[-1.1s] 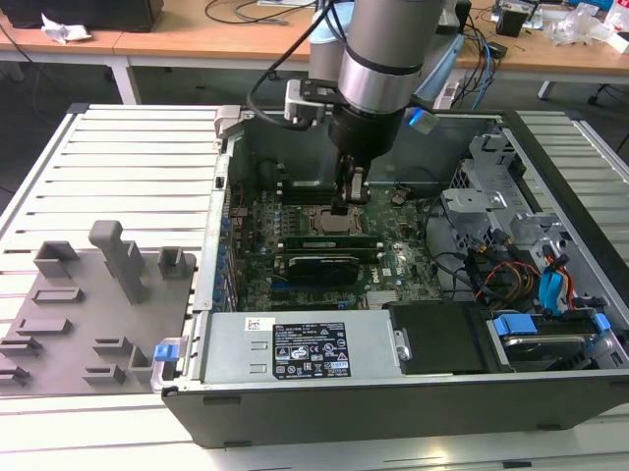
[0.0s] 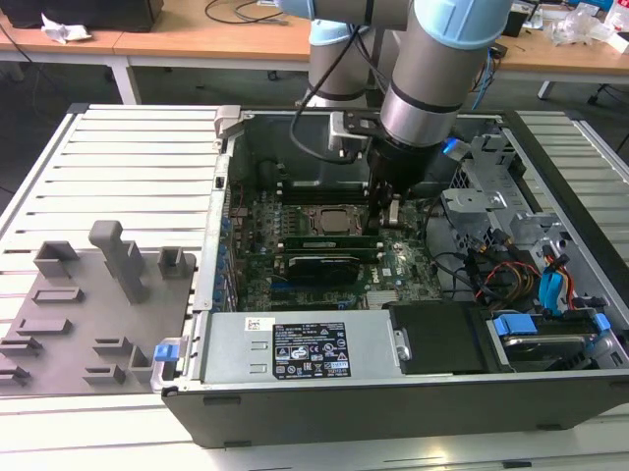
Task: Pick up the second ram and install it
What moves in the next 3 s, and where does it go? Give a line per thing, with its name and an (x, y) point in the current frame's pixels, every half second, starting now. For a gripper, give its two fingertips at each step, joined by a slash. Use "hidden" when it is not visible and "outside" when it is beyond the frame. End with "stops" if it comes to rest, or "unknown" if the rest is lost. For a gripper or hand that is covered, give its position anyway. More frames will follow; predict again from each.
robot gripper: (371, 235)/(371, 230) (370, 239)/(371, 234) (361, 239)/(362, 234) (341, 237)/(342, 232) (331, 236)/(332, 231) (324, 236)/(325, 231) (317, 236)/(318, 231)

